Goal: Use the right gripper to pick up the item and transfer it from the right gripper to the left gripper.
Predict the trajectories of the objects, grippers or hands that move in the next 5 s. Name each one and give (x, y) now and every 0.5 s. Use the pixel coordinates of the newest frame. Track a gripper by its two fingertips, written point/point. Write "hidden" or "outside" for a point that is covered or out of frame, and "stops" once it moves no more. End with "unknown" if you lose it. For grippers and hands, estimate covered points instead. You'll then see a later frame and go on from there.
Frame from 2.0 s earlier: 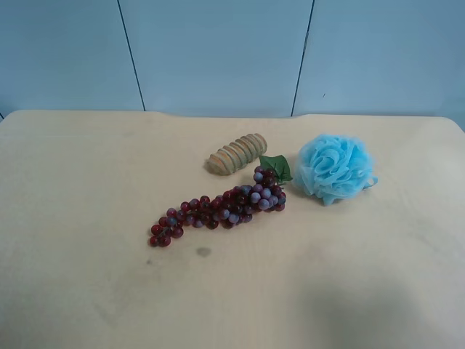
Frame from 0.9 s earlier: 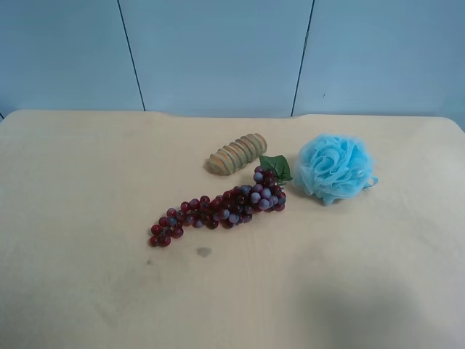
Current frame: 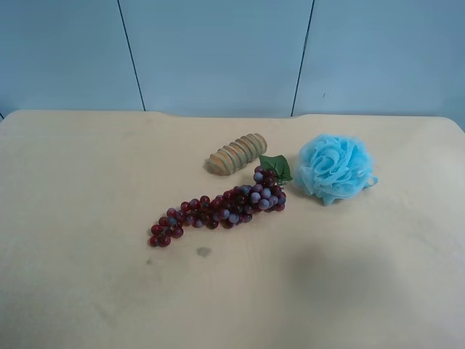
blue mesh bath sponge: (335, 168) (335, 168) (335, 168) (335, 168) (335, 168) (335, 171) (333, 171) (331, 169) (333, 149) (348, 115) (315, 103)
right gripper: outside (445, 97)/(464, 95) (371, 125)/(416, 120) (331, 143)/(383, 135) (318, 158)/(369, 148) (314, 169)/(357, 158) (325, 162)/(339, 158) (329, 155)/(338, 153) (333, 131)/(342, 129) (350, 93)/(360, 93) (317, 79)/(327, 79)

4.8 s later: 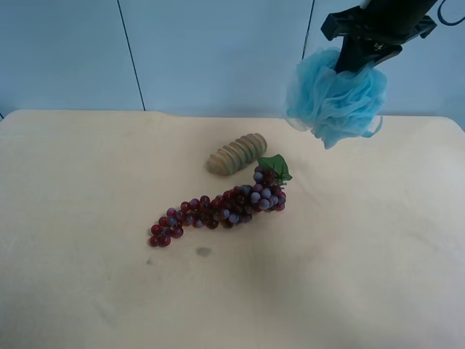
blue mesh bath sponge: (336, 97) (270, 116) (224, 131) (202, 137) (182, 137) (162, 132) (147, 125) (136, 131) (138, 140) (140, 142) (146, 144)
left gripper: outside outside outside outside (70, 289)/(53, 205) (134, 194)/(101, 120) (156, 182)/(124, 112) (165, 177)/(134, 114) (151, 164)/(142, 145) (153, 166)/(144, 147) (153, 169)/(144, 150)
right gripper: (339, 73)/(349, 73) (269, 92)/(279, 91) (220, 105)/(230, 104) (199, 110)/(208, 109) (182, 107)/(192, 107) (165, 101)/(175, 100) (149, 93)/(160, 93) (134, 95)/(147, 96) (137, 97)/(150, 99) (127, 97)/(164, 101) (99, 114)/(169, 94)

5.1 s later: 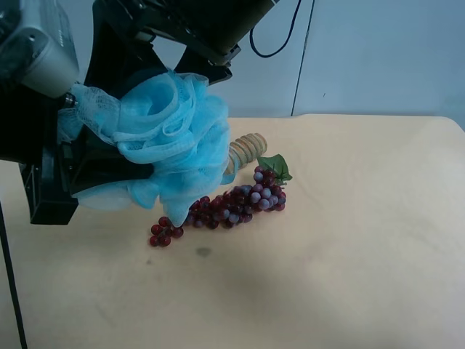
blue mesh bath sponge: (147, 144) (151, 142) (152, 141) (153, 142) (154, 146) (154, 147) (154, 147) (154, 147) (158, 140) (168, 119) (126, 107)
left gripper: (153, 169)/(145, 151) (153, 170)/(145, 151) (153, 170)/(145, 151) (153, 171)/(145, 152) (152, 175)/(143, 156) (152, 175)/(143, 156) (152, 175)/(143, 156) (152, 175)/(143, 156) (155, 167)/(147, 149) (167, 140)/(158, 128) (127, 121)/(118, 117)
right gripper: (91, 119)/(170, 92) (134, 109)/(209, 94) (222, 63)/(291, 39) outside outside outside outside outside outside outside outside

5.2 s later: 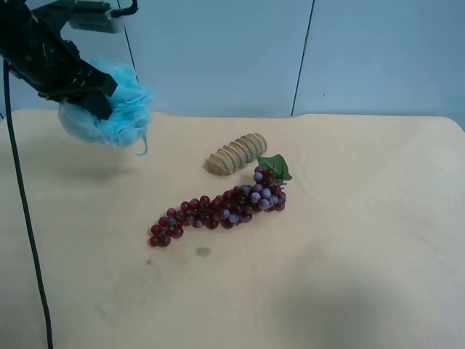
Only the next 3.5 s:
blue mesh bath sponge: (106, 104) (60, 146) (63, 157) (57, 174) (47, 197) stops
left gripper: (108, 116)/(99, 114) (63, 151)/(53, 150) (67, 151)/(37, 150) (68, 138)/(9, 137) outside outside outside outside

